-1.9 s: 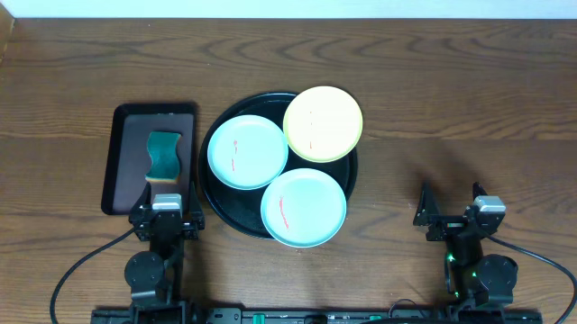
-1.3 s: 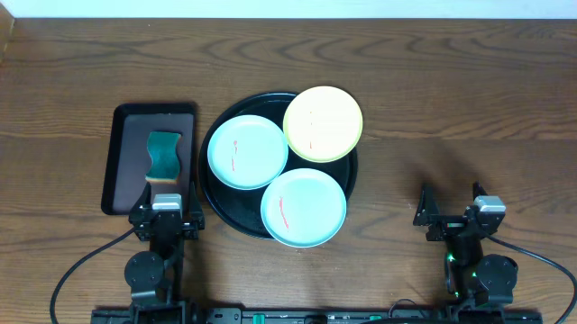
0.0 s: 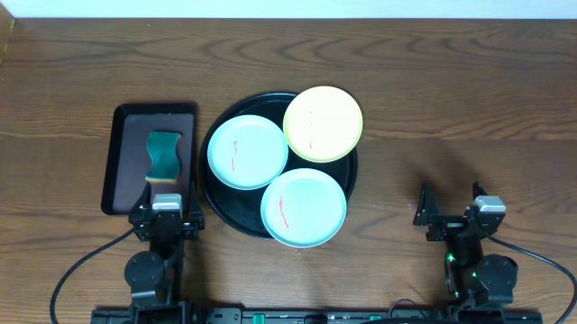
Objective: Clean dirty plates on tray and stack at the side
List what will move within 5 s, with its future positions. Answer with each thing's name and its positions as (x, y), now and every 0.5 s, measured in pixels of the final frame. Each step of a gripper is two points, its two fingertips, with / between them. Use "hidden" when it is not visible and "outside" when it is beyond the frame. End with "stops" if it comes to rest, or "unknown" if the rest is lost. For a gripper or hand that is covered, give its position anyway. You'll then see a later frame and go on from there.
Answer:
robot's left gripper: (152, 184)/(191, 184) (152, 184)/(191, 184) (152, 184)/(191, 184) (152, 184)/(191, 184) (152, 184)/(191, 184) (152, 184)/(191, 184) (151, 184)/(191, 184) (153, 186)/(192, 185) (147, 171)/(188, 171) (149, 151)/(190, 154) (156, 131)/(199, 140)
robot's right gripper: (425, 183)/(473, 184) (425, 183)/(473, 184) (425, 183)/(473, 184) (425, 183)/(473, 184) (425, 183)/(473, 184) (428, 182)/(476, 184) (427, 183)/(475, 184) (430, 179)/(479, 179) (440, 174)/(493, 174) (440, 163)/(496, 158) (412, 124)/(461, 105)

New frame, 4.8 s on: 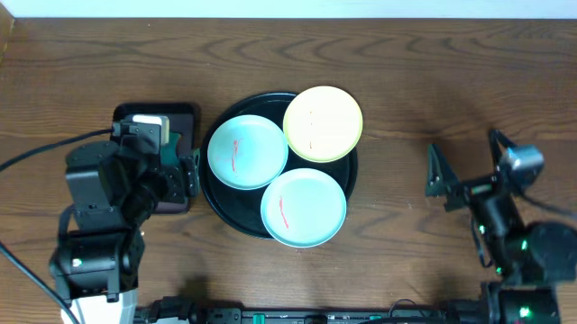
robot's left gripper: (156, 143)/(197, 148) (162, 128)/(204, 136) (163, 128)/(201, 131) (165, 124)/(201, 126) (118, 129)/(158, 121) (120, 130)/(159, 122) (127, 134)/(162, 126) (143, 152)/(166, 147) (151, 157)/(169, 153) (166, 162)/(168, 161) (156, 149)/(159, 148)
robot's right gripper: (428, 140)/(483, 125) (392, 103)/(433, 87) (311, 121)/(345, 109) (269, 142)/(286, 133) (278, 156)/(292, 154) (282, 160)/(290, 159) (283, 156)/(283, 156) stops

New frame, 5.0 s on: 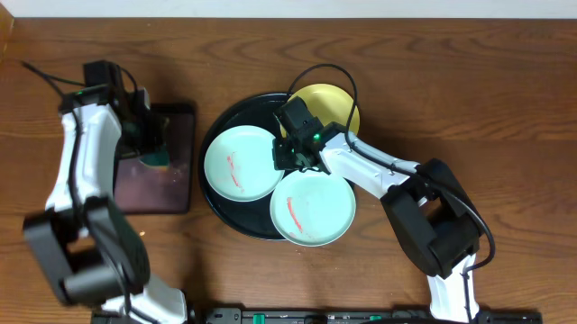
green and yellow sponge: (155, 141) (166, 135) (191, 137) (233, 155) (249, 164) (238, 161) (206, 128) (181, 113) (170, 116) (163, 117) (163, 117)
light blue plate: (244, 163) (244, 163) (244, 163) (244, 163) (243, 164) (241, 164) (241, 164) (241, 164) (241, 164) (245, 151) (248, 124)
robot's left gripper: (154, 146)/(157, 145) (147, 137)/(150, 136) (195, 138)/(198, 137) (229, 168)/(231, 168) (248, 167)/(250, 166) (234, 164)/(237, 163) (207, 123)/(209, 123) (165, 117)/(168, 116) (161, 118)/(164, 117) stops
robot's right gripper: (283, 157)/(283, 157) (282, 157)/(282, 157) (282, 157)/(282, 157) (282, 157)/(282, 157) (282, 157)/(282, 157) (280, 157)/(280, 157) (280, 157)/(280, 157) (279, 156)/(279, 156) (277, 155)/(277, 155) (279, 130)/(279, 130) (277, 111)/(277, 111)

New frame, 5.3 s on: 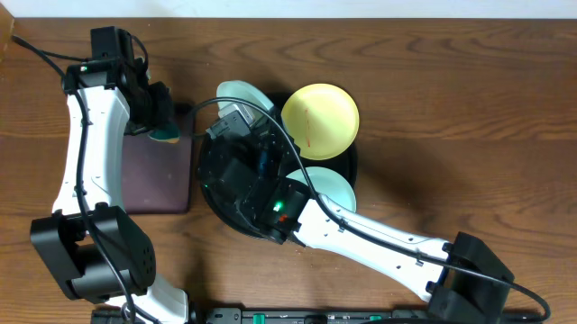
green and yellow sponge: (163, 117) (163, 117) (163, 118) (163, 118) (163, 118) (164, 120) (164, 120) (164, 120) (164, 120) (169, 119) (176, 117)
light blue plate: (247, 110) (257, 125) (293, 126) (381, 104) (416, 130) (416, 154) stops
light blue plate: (313, 206) (313, 206) (313, 206) (313, 206) (313, 206) (313, 206) (313, 206) (311, 207) (300, 210) (279, 197) (258, 178)
robot's left gripper: (160, 118)/(162, 117) (160, 118)/(162, 117) (160, 120)/(163, 119) (160, 120)/(163, 119) (161, 120)/(163, 119) (161, 122)/(164, 121) (161, 122)/(164, 121) (161, 122)/(164, 121) (161, 122)/(164, 121) (166, 120)/(168, 120) (172, 118)/(175, 118)
robot's right gripper: (276, 110)/(276, 110) (287, 119)/(287, 119) (323, 104)/(323, 104) (435, 100)/(435, 100) (463, 135)/(463, 135) (455, 158)/(462, 161) (402, 152)/(418, 155) (350, 194)/(368, 194) (343, 198)/(349, 198) (314, 165)/(314, 165) (296, 172)/(296, 172)

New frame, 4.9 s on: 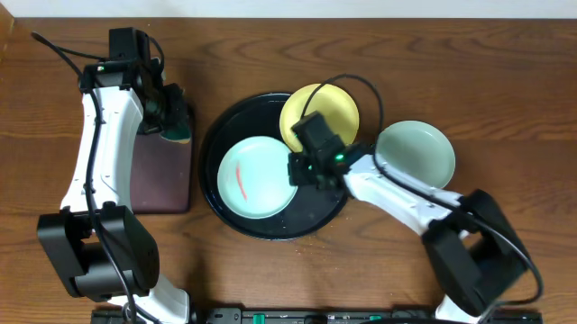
green and yellow sponge: (176, 117) (176, 117) (201, 134) (225, 166) (252, 177) (247, 180) (243, 178) (252, 168) (254, 161) (240, 169) (245, 161)
robot's left gripper: (172, 118)/(175, 118) (172, 117)/(175, 117) (191, 131)/(193, 131) (226, 175)/(228, 174) (251, 181)/(253, 180) (240, 185)/(243, 185) (235, 172)/(237, 172) (235, 158)/(237, 158) (251, 163)/(253, 163) (224, 169)/(226, 168) (245, 169)/(248, 169)

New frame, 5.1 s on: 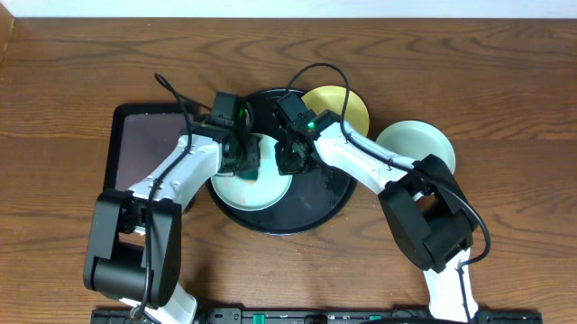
green and yellow sponge: (249, 157) (233, 149) (244, 167) (231, 155) (240, 158) (248, 163) (242, 171) (243, 173) (221, 147) (194, 145) (184, 147)
robot's left gripper: (246, 158)/(249, 157) (226, 151)/(229, 151) (243, 169)/(245, 169) (219, 146)/(221, 146) (242, 165)/(245, 166) (241, 153)/(243, 154) (237, 180)/(239, 181) (255, 169)/(257, 170) (212, 145)/(214, 145) (173, 140)/(176, 140) (174, 148)/(177, 147)

